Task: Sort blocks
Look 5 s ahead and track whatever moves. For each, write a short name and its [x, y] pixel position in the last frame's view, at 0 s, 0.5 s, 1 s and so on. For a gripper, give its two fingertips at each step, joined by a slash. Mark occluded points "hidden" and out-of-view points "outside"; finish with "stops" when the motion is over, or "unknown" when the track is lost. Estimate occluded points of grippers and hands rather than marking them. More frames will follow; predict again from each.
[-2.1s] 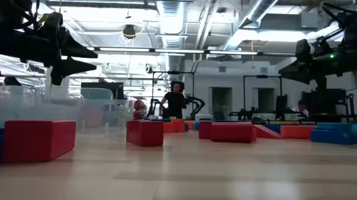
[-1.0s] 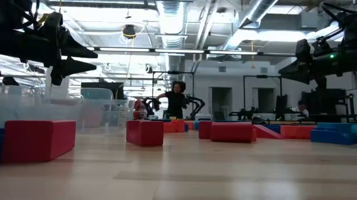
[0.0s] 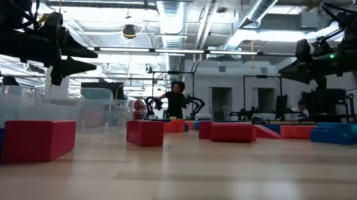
robot's left gripper: [94, 71]/[96, 62] [95, 71]/[96, 62] [95, 71]/[96, 62] [101, 42]/[99, 34] [133, 51]/[136, 47] [154, 83]/[157, 81] [157, 106]/[160, 108] [155, 115]/[158, 118] [158, 118]/[160, 118] [161, 117]/[164, 118] [158, 123]/[161, 125]
robot's right gripper: [279, 74]/[282, 77] [279, 74]/[282, 77] [279, 71]/[282, 75] [275, 44]/[276, 48] [267, 52]/[266, 55] [261, 62]/[261, 65] [243, 71]/[244, 74] [239, 74]/[240, 76] [239, 73]/[239, 75] [239, 73]/[239, 75] [239, 70]/[239, 73]

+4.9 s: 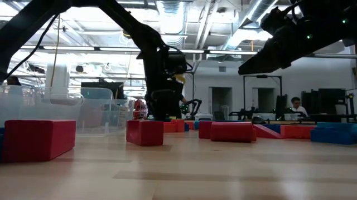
teal block: [158, 125] [154, 125] [150, 112] [145, 89] [126, 79] [93, 113] [87, 121] stops
long orange block: [165, 127] [165, 127] [165, 127] [165, 127] [165, 127] [165, 127] [165, 127] [165, 127] [165, 127] [165, 127] [165, 113]
robot's left gripper: [158, 122]/[162, 124] [154, 127]/[155, 128] [158, 118]/[159, 119] [149, 93]/[150, 90] [126, 80]/[125, 79] [97, 97]/[94, 98] [118, 86]/[117, 87] [161, 101]/[163, 104] [157, 128]/[161, 131] [156, 134]/[158, 136] [161, 115]/[162, 116]

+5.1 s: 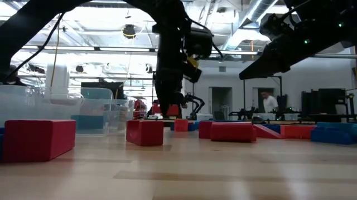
long orange block: [165, 110] [148, 72] hidden hidden hidden hidden hidden hidden hidden hidden hidden
red wedge block: [266, 132] [266, 132] [266, 132] [266, 132] [266, 132] [266, 132] [266, 132] [265, 132] [259, 127] [242, 98] [222, 61]
robot's left gripper: [159, 111]/[160, 111] [132, 70]/[133, 72] [75, 94]/[79, 96] [68, 106]/[74, 110] [107, 85]/[113, 87] [132, 75]/[137, 75] [145, 68]/[150, 66] [146, 66]/[148, 63] [147, 63]/[145, 61] [155, 57]/[153, 56] [184, 40]/[175, 48]
robot's right gripper: [240, 77]/[240, 78] [243, 81]/[243, 82] [241, 76]/[241, 78] [241, 76]/[241, 78] [254, 94]/[253, 93] [305, 106]/[297, 107] [271, 114]/[270, 114] [260, 138]/[260, 133] [256, 136]/[256, 134] [242, 100]/[241, 100] [218, 53]/[215, 59]

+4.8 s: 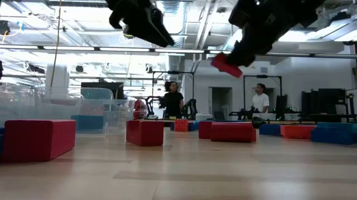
red wedge block: [226, 65] [216, 55] [206, 47] [196, 47] [188, 52] [171, 57] [115, 62] [81, 62] [55, 63] [48, 70] [45, 76]
robot's left gripper: [174, 44]/[167, 47] [197, 43]/[188, 54] [204, 34]/[194, 46] [202, 35]/[192, 46] [199, 39]/[195, 43] [169, 65]/[165, 68] [114, 62]/[112, 63] [60, 61]/[60, 61] [51, 62]/[51, 62] [31, 75]/[30, 76] [40, 77]/[41, 78]
robot's right gripper: [224, 62]/[221, 66] [213, 48]/[209, 55] [201, 41]/[197, 50] [196, 35]/[193, 44] [196, 30]/[190, 43] [217, 57]/[215, 68] [230, 80]/[228, 88] [227, 78]/[224, 85] [226, 78]/[224, 85] [235, 100]/[233, 104] [234, 102]/[231, 104]

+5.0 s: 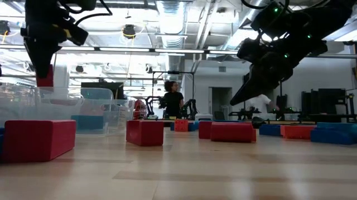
red wedge block: [45, 76] [38, 94] [28, 111] hidden hidden hidden hidden hidden hidden hidden hidden
orange cube block: [181, 125] [181, 125] [181, 125] [181, 125] [181, 125] [181, 125] [180, 125] [178, 126] [170, 109] [159, 89] [151, 72]
robot's left gripper: [40, 77]/[41, 78] [38, 88]/[39, 89] [23, 99]/[23, 101] [44, 81]/[45, 82] [126, 82]/[128, 80] [167, 98]/[167, 100] [181, 111]/[179, 114] [182, 121]/[180, 124] [177, 127]/[175, 129] [167, 109]/[166, 110] [143, 71]/[142, 72]
robot's right gripper: [234, 102]/[231, 104] [233, 99]/[230, 102] [233, 98]/[231, 102] [232, 98]/[230, 102] [224, 91]/[225, 96] [227, 94]/[229, 98] stops

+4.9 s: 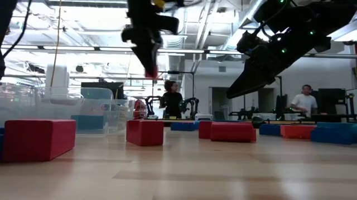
robot's left gripper: [151, 74]/[150, 75] [99, 85]/[99, 87] [73, 98]/[75, 100] [75, 98]/[79, 101] [114, 92]/[118, 94] [159, 105]/[161, 106] [182, 110]/[182, 112] [186, 115]/[186, 118] [180, 124]/[179, 126] [175, 127]/[174, 129] [178, 127]/[180, 129]

